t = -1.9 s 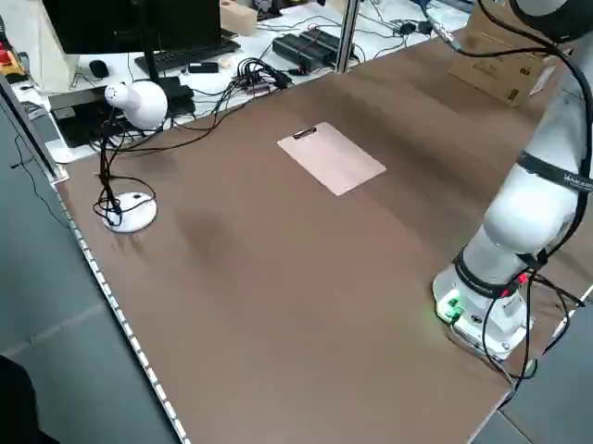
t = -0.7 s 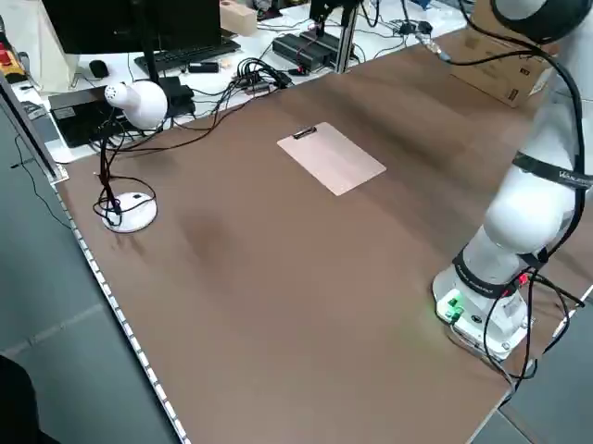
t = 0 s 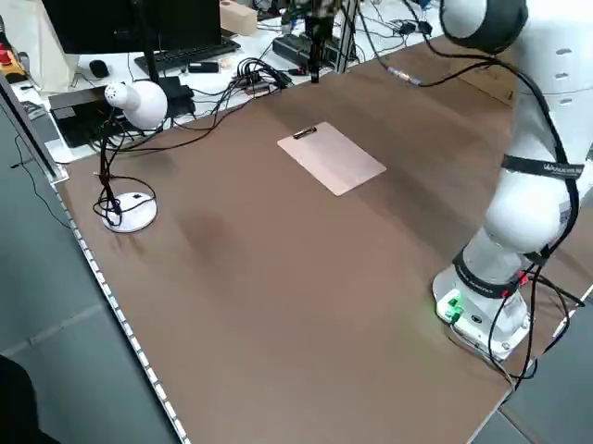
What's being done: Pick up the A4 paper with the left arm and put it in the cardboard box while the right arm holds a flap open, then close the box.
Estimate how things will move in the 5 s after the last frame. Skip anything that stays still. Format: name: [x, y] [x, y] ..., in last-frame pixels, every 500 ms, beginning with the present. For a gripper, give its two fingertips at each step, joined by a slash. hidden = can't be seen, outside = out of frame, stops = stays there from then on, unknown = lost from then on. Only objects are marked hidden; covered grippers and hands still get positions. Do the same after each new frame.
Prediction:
A4 paper on clipboard: [332, 158] [332, 158] [332, 158] [332, 158] [332, 158] [329, 157] [329, 156] [329, 156] [328, 156] [328, 147] [327, 134]
brown cardboard box: [508, 55] [512, 52] [516, 49] [515, 49] [514, 49] [512, 49] [511, 49] [511, 49] [511, 51] [500, 60] [481, 74]
left gripper: [314, 83]/[317, 71] [313, 110]/[316, 101] [312, 133]/[315, 125] [309, 136]/[312, 129] [305, 140]/[308, 132] [303, 139]/[305, 133] [303, 139]/[305, 134] [304, 139]/[306, 134] [303, 137]/[305, 133] [302, 130]/[304, 127] [301, 121]/[304, 117]

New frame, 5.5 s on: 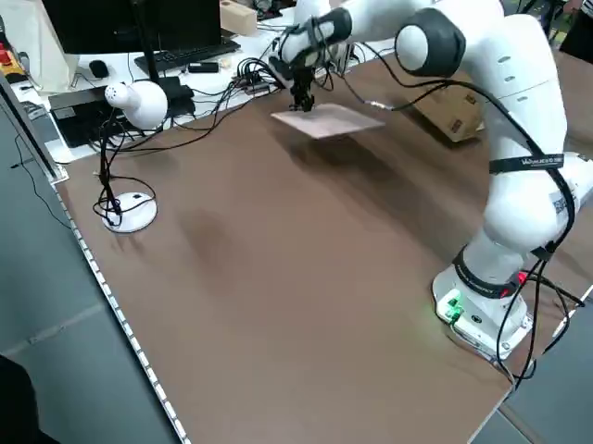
A4 paper on clipboard: [327, 120] [338, 80] [366, 50] [404, 26] [443, 2] [448, 3] [452, 4] [455, 15] [458, 28] [460, 41] [462, 51]
brown cardboard box: [462, 88] [452, 96] [447, 101] [446, 103] stops
left gripper: [300, 111]/[303, 107] [306, 75]/[309, 72] outside outside outside outside outside outside outside [438, 31]/[442, 28] [437, 34]/[440, 31]
right gripper: outside [445, 48]/[450, 48] [442, 49]/[448, 49] [437, 51]/[443, 51] [433, 53]/[438, 54] outside outside outside outside outside outside

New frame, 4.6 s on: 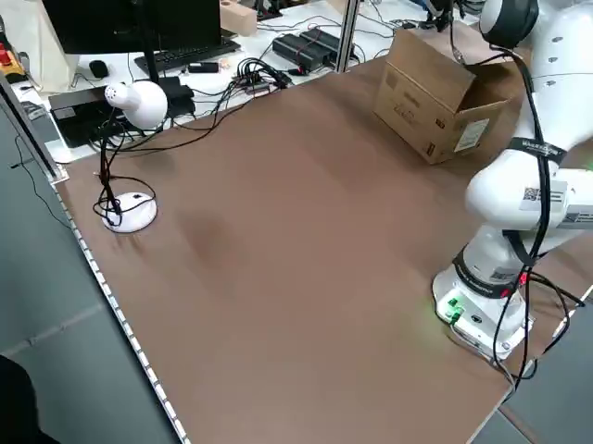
A4 paper on clipboard: [461, 43] [462, 53] [460, 60] [458, 67] [453, 69] [452, 72] [456, 76] [460, 79] [461, 81] [460, 84] [456, 87]
left gripper: [438, 31]/[442, 28] [436, 35]/[440, 32] [433, 43]/[437, 40] [430, 51]/[434, 48] [429, 51]/[432, 48] [430, 52]/[433, 49] [434, 55]/[438, 52] [438, 58]/[442, 55] [439, 61]/[443, 58] [439, 63]/[444, 60] [440, 66]/[445, 62]

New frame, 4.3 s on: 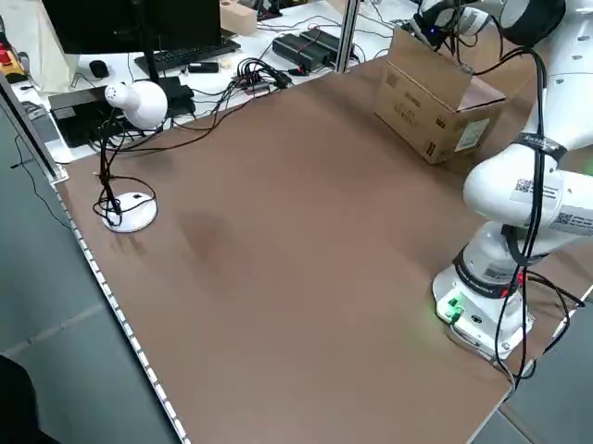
A4 paper on clipboard: [461, 82] [458, 85] [454, 88] [450, 92] hidden hidden hidden hidden hidden hidden hidden
left gripper: [439, 62]/[443, 59] [439, 65]/[444, 61] [440, 68]/[446, 64] [440, 71]/[448, 66] [440, 64]/[448, 59] [440, 57]/[449, 53] [432, 56]/[440, 51] [418, 59]/[425, 54] [405, 62]/[410, 56] [408, 66]/[413, 61] [412, 70]/[416, 66]
right gripper: outside outside outside outside outside outside outside outside [487, 38]/[492, 39] [478, 46]/[482, 47] [468, 54]/[473, 55]

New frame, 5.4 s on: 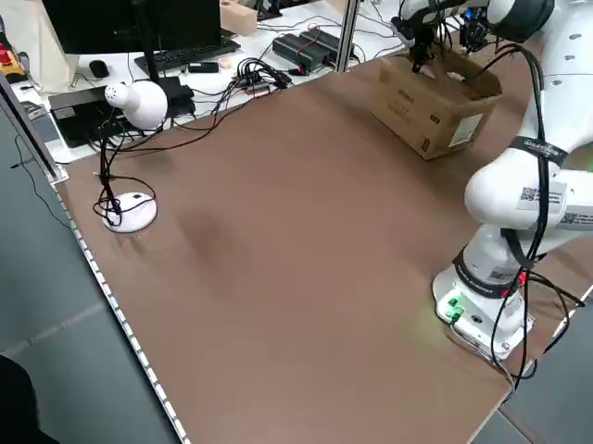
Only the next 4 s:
left gripper: [414, 73]/[419, 69] [411, 55]/[416, 51] [408, 36]/[413, 32] [377, 26]/[382, 23] [346, 17]/[351, 13] [328, 11]/[332, 7] outside outside outside
right gripper: [461, 60]/[465, 61] [455, 67]/[460, 68] [450, 74]/[455, 75] [451, 74]/[455, 75] [451, 73]/[456, 74] [456, 60]/[463, 63] [463, 41]/[473, 47] outside outside

